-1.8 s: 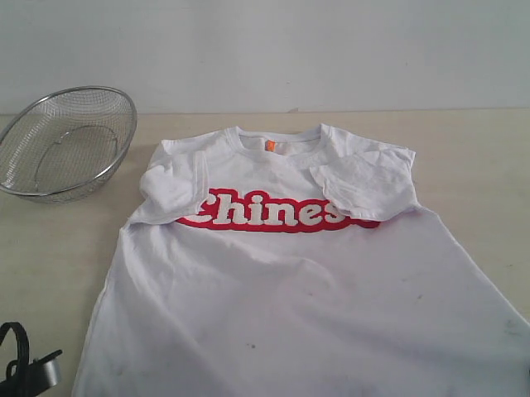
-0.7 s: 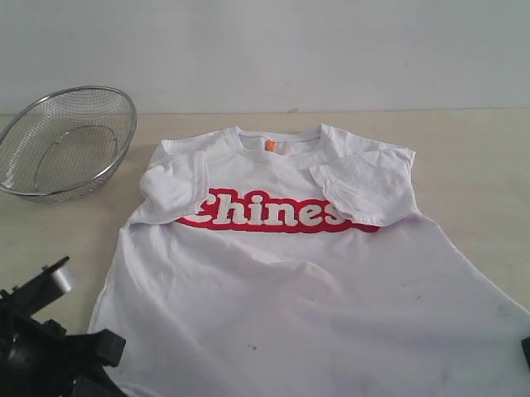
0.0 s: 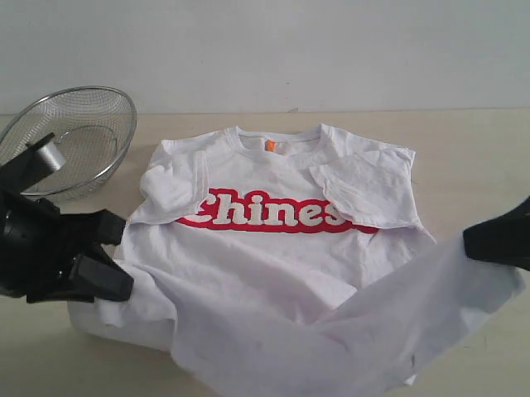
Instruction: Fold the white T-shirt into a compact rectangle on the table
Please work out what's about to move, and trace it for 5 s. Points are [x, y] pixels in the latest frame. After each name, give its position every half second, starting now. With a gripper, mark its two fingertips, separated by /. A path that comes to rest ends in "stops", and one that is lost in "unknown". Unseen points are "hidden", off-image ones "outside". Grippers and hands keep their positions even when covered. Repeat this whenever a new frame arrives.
white T-shirt: [288, 263] [269, 239] [267, 225] [266, 213] [270, 205] [275, 201] stops
robot's left gripper: [125, 295]/[129, 294] [129, 230]/[132, 229] [128, 155]/[131, 154] [143, 146]/[146, 145] [154, 125]/[157, 124] [163, 121]/[165, 120] [164, 128]/[166, 127] [143, 130]/[183, 114] [167, 115]/[171, 114] [198, 167]/[200, 167] [208, 207]/[211, 206]
robot's right gripper: [468, 246]/[469, 246] [415, 162]/[415, 162] [394, 144]/[394, 144] [413, 101]/[413, 102] [422, 119]/[422, 119] [408, 108]/[409, 109] [407, 112]/[407, 112] [391, 100]/[429, 108] [381, 130]/[381, 130] [291, 166]/[292, 166] [280, 188]/[280, 188]

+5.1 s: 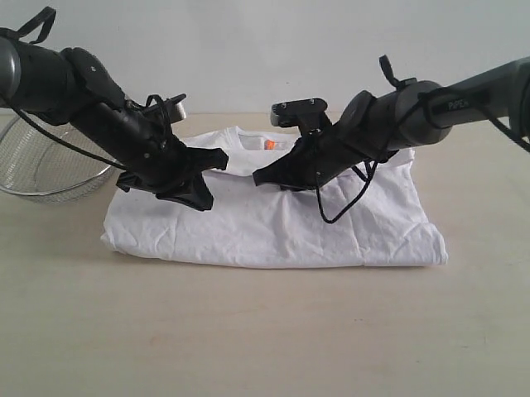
robot's left gripper: [208, 206]/[211, 206] [208, 206]/[211, 205] [202, 205]/[205, 205] [201, 205]/[204, 204] [201, 205]/[204, 204] [201, 204]/[204, 204] [201, 202]/[204, 202] [201, 202]/[203, 202] [201, 202]/[203, 201] [185, 202]/[188, 202] [135, 214]/[138, 214]
robot's right gripper: [283, 185]/[283, 185] [273, 122]/[273, 122] [300, 164]/[300, 164] [337, 157]/[337, 157] [349, 120]/[350, 120] [367, 114]/[367, 114] [377, 138]/[377, 138] [356, 127]/[356, 127] [349, 117]/[349, 117] [250, 163]/[250, 163] [219, 154]/[220, 154]

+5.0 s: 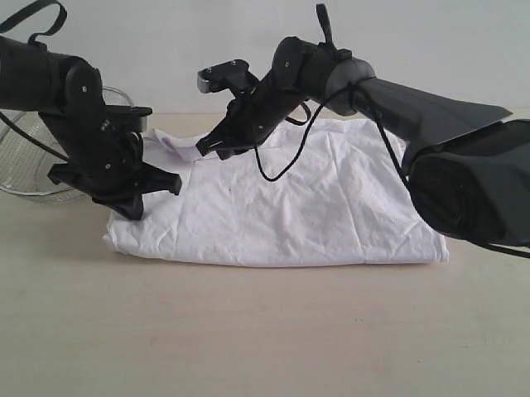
robot's left gripper: [135, 214]/[138, 214] [144, 193]/[147, 193] [164, 164]/[167, 165] [180, 152]/[183, 152] [166, 106]/[169, 106] [193, 140]/[195, 140] [176, 130]/[178, 131] [167, 90]/[170, 91] [189, 140]/[191, 141] [156, 99]/[158, 100] [167, 90]/[170, 91]
robot's right gripper: [219, 154]/[220, 154] [231, 144]/[231, 144] [250, 115]/[250, 115] [269, 73]/[269, 73] [277, 73]/[277, 73] [277, 88]/[277, 88] [277, 90]/[277, 90] [276, 90]/[276, 90] [276, 90]/[276, 90] [276, 90]/[276, 90] [304, 87]/[305, 87]

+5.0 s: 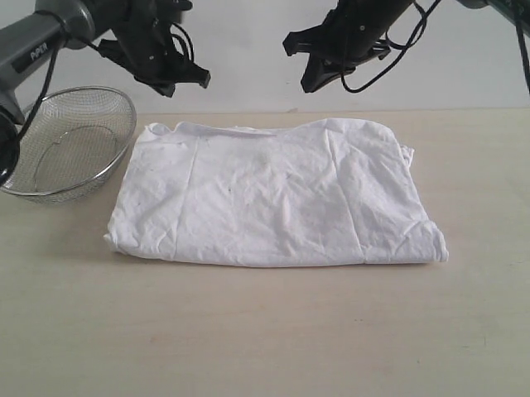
white T-shirt: [274, 195] [274, 195] [274, 195] [274, 195] [274, 195] [274, 195] [274, 195] [274, 195] [273, 196] [273, 201] [273, 219]
robot's left gripper: [167, 90]/[170, 91] [195, 83]/[198, 83] [137, 153]/[140, 153] [110, 193]/[113, 192] [100, 226]/[143, 210] [93, 230]/[140, 214] [97, 242]/[143, 228] [96, 242]/[141, 229] [124, 232]/[127, 231] [128, 251]/[131, 250] [111, 274]/[114, 273]
robot's right gripper: [304, 87]/[305, 87] [335, 120]/[335, 120] [371, 141]/[371, 141] [404, 191]/[404, 191] [387, 218]/[433, 229] [409, 221]/[454, 236] [411, 226]/[456, 239] [399, 237]/[442, 251] [414, 247]/[417, 248] [413, 261]/[413, 261] [432, 259]/[433, 259]

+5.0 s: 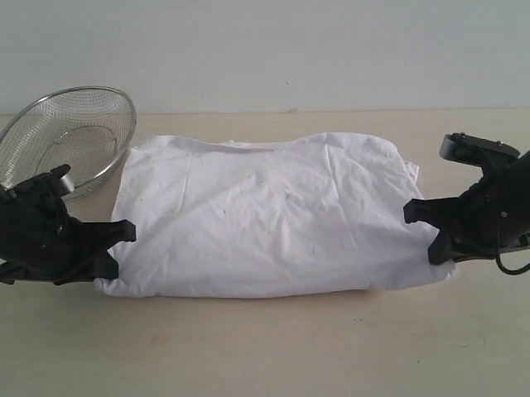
white T-shirt: [273, 219] [282, 239] [282, 250] [283, 250] [283, 250] [287, 253] [288, 255] [287, 255] [282, 254] [256, 250] [233, 258]
robot's left gripper: [111, 274]/[114, 273] [117, 300]/[120, 299] [108, 312]/[111, 311] [109, 315]/[112, 314] [104, 313]/[119, 309] [111, 297]/[115, 296] [104, 299]/[108, 298] [120, 241]/[123, 240] [178, 200]/[181, 199] [183, 231]/[186, 230] [184, 233]/[187, 232]
robot's right gripper: [432, 259]/[433, 259] [454, 293]/[454, 293] [463, 297]/[463, 297] [464, 298]/[464, 298] [464, 298]/[465, 298] [468, 298]/[469, 298] [473, 309]/[473, 309] [472, 305]/[472, 305] [470, 298]/[471, 298] [397, 209]/[397, 209] [299, 213]/[299, 214]

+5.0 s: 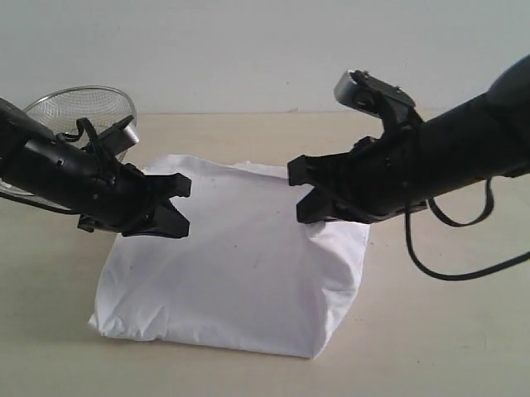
white T-shirt: [233, 258] [222, 255] [207, 255] [200, 256] [191, 258] [184, 259] [182, 260] [186, 261] stops
robot's left gripper: [184, 233]/[187, 232] [120, 210]/[123, 209] [108, 219]/[112, 218] [108, 220]/[112, 219] [71, 226]/[75, 225] [43, 221]/[47, 221] [41, 227]/[45, 227] [49, 213]/[53, 213] [115, 190]/[119, 189] [173, 177]/[178, 175] [134, 173]/[165, 156]
robot's right gripper: [299, 213]/[299, 214] [203, 217]/[203, 218] [136, 243]/[136, 243] [108, 226]/[108, 226] [66, 268]/[66, 268] [47, 294]/[48, 294] [9, 304]/[80, 295] [90, 229]/[141, 226] [220, 168]/[254, 171] [247, 167]/[265, 168] [244, 186]/[272, 184]

